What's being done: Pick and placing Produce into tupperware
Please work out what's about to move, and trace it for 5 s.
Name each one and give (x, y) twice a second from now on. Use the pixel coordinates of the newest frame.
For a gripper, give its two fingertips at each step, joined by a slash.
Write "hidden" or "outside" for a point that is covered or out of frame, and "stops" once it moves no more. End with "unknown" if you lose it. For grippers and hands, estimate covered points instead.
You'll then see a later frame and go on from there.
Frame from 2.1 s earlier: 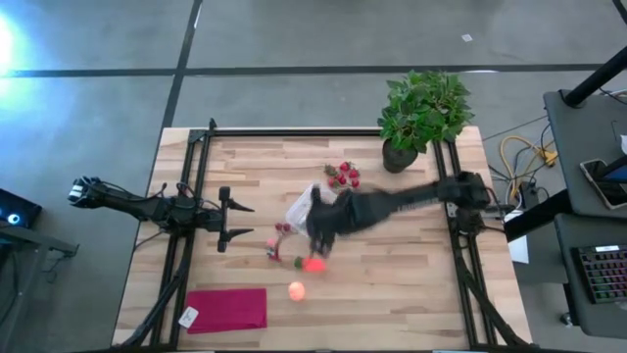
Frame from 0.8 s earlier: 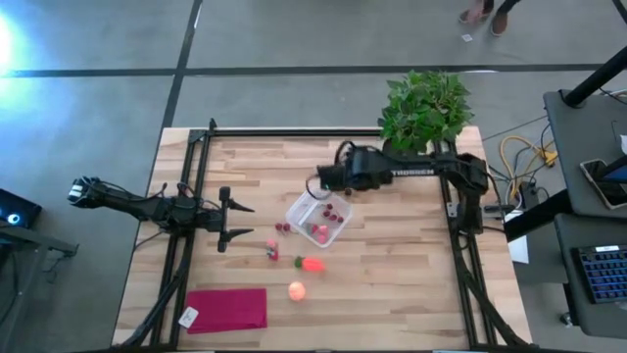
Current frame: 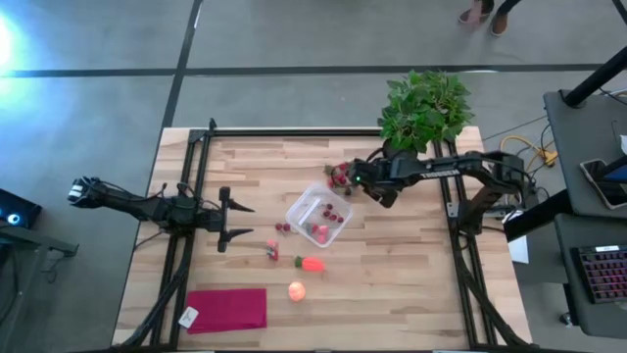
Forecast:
dark red cherry: (348, 192) (348, 192) (348, 192) (348, 192) (348, 192) (348, 192) hidden hidden (320, 201) stops
robot's right gripper: (355, 182)/(364, 190) (357, 179)/(366, 186) (345, 181)/(355, 186) (350, 183)/(357, 187) (348, 183)/(355, 187) (346, 181)/(350, 182) (320, 189)/(325, 189) (330, 200)/(345, 200) (349, 191)/(362, 191) (340, 194)/(352, 194) (342, 192)/(350, 191)

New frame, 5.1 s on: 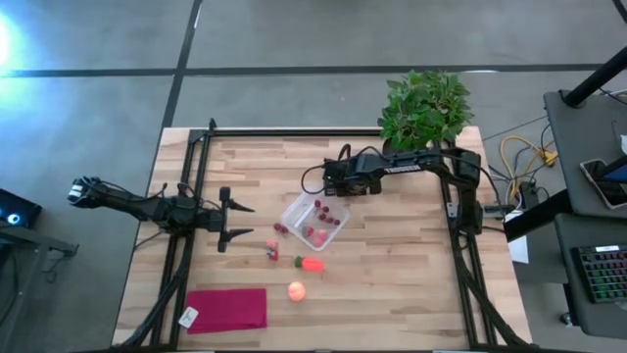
robot's right gripper: (342, 192)/(350, 192) (345, 192)/(350, 192) (338, 188)/(343, 188) (317, 210)/(328, 207) (327, 183)/(339, 182) (317, 183)/(330, 184) (323, 181)/(335, 183) (324, 182)/(336, 185) (325, 182)/(336, 185) (327, 182)/(334, 184) (307, 167)/(315, 168)

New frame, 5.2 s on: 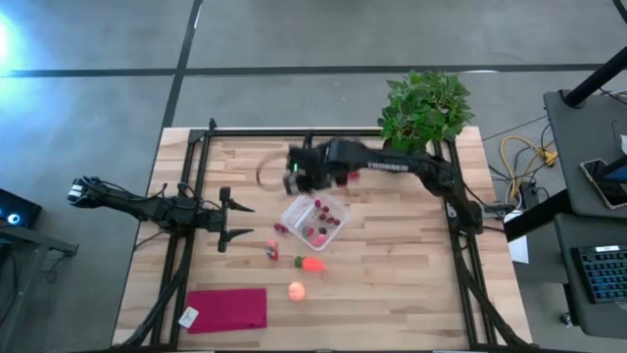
robot's right gripper: (304, 188)/(312, 187) (312, 212)/(325, 206) (322, 171)/(337, 165) (323, 171)/(336, 164) (319, 183)/(327, 170) (331, 155)/(343, 146) (324, 157)/(336, 154) (337, 180)/(350, 184) (356, 177)/(365, 186) (354, 172)/(362, 181) (350, 171)/(357, 180)

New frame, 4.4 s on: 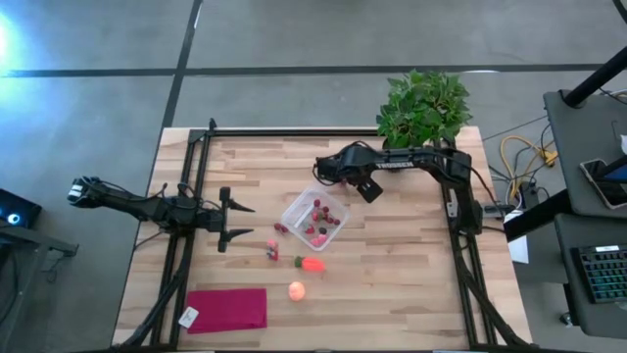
robot's right gripper: (353, 173)/(361, 182) (354, 171)/(362, 180) (347, 172)/(355, 180) (341, 177)/(351, 184) (342, 180)/(349, 186) (342, 180)/(349, 185) (335, 172)/(343, 176) (313, 212)/(324, 213) (330, 174)/(346, 184) (337, 166)/(349, 177) (341, 164)/(350, 177)

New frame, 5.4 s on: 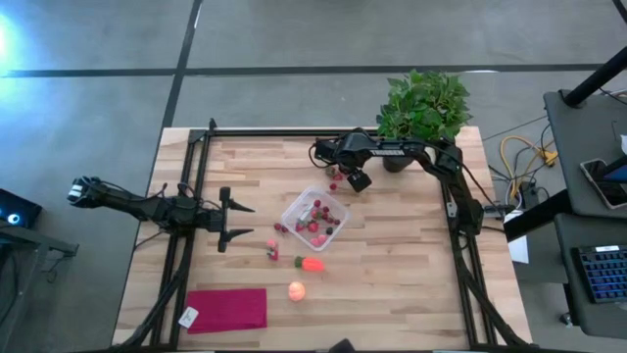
robot's right gripper: (343, 165)/(351, 175) (343, 166)/(348, 173) (342, 167)/(346, 173) (330, 176)/(337, 180) (315, 212)/(323, 213) (319, 201)/(336, 202) (332, 175)/(347, 174) (332, 181)/(344, 174) (329, 180)/(338, 172) (332, 179)/(337, 174) (311, 191)/(316, 185)

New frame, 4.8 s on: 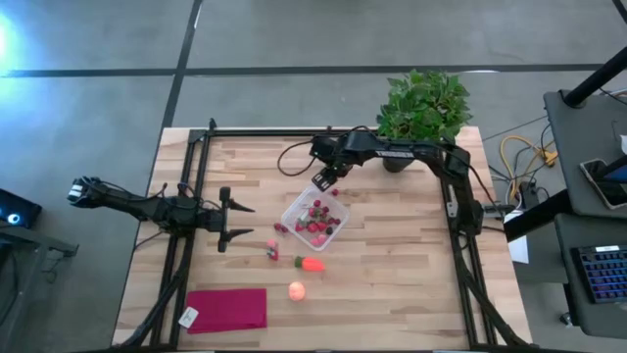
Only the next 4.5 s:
robot's right gripper: (328, 179)/(334, 175) (306, 216)/(314, 206) (319, 172)/(333, 166) (326, 176)/(335, 166) (326, 172)/(334, 163) (327, 171)/(335, 161) (326, 170)/(336, 164) (320, 170)/(332, 171) (321, 165)/(332, 169) (329, 167)/(338, 174)

